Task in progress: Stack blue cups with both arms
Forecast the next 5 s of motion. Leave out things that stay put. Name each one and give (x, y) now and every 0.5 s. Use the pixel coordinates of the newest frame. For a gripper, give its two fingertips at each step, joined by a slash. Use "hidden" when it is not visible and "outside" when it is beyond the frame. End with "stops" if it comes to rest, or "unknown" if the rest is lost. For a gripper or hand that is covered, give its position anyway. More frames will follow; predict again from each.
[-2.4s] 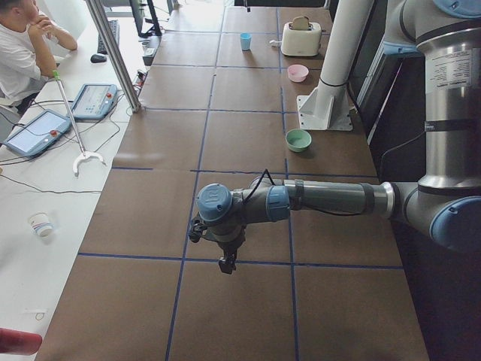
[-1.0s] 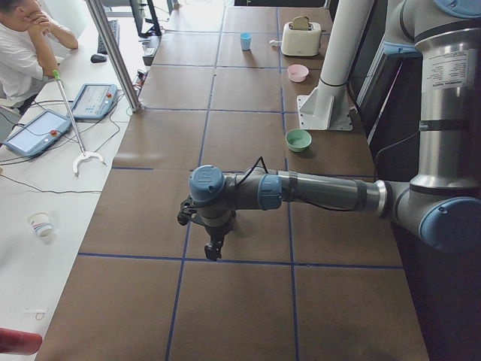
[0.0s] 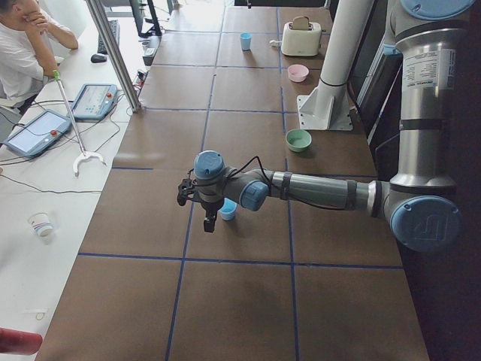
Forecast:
light blue cup: (228, 210) (228, 210) (228, 210) (228, 210) (221, 185) (213, 159) (226, 112) (232, 102) (236, 99) (235, 103) (235, 105)
left gripper: (208, 232)/(210, 228) (213, 229)/(215, 224) (219, 226)/(220, 220) (224, 222)/(225, 217) (216, 196)/(218, 191) (208, 168)/(210, 164) (225, 118)/(225, 115) (232, 108)/(232, 104) (236, 105)/(236, 101) (234, 109)/(234, 103) (228, 114)/(227, 109)

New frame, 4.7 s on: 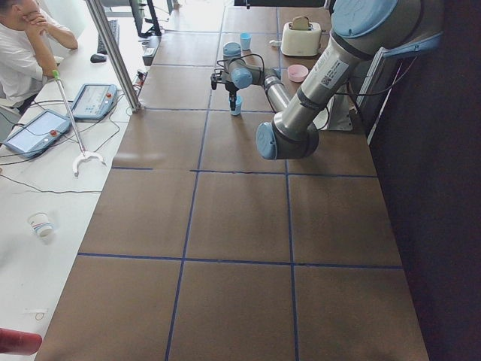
light blue cup: (246, 41) (246, 41) (246, 41) (246, 41) (246, 41) (246, 41) (246, 41) (245, 41) (239, 43) (234, 54) (234, 69)
left gripper: (233, 111)/(233, 105) (224, 117)/(223, 113) (219, 165)/(219, 162) (217, 240)/(219, 236) (226, 255)/(228, 250) (230, 259)/(232, 255) stops
right gripper: (248, 9)/(247, 8) (247, 10)/(246, 8) (244, 12)/(243, 10) (239, 15)/(239, 13) (243, 24)/(243, 22) (245, 32)/(245, 30) (246, 37)/(246, 35) (245, 38)/(245, 36) (239, 40)/(239, 38) (234, 50)/(234, 48) (235, 65)/(235, 63)

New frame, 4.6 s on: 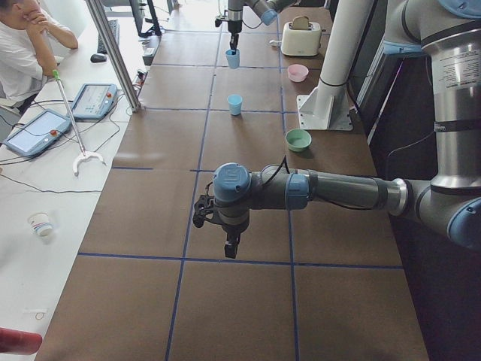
light blue cup: (233, 59) (234, 72) (235, 85) (236, 93) (236, 97) (235, 101) stops
right gripper: (234, 54)/(234, 52) (235, 67)/(235, 65) (237, 80)/(237, 78) (235, 79)/(235, 76) (230, 63)/(230, 61) (225, 47)/(225, 45) (234, 28)/(234, 26) (248, 8)/(247, 7) outside outside outside

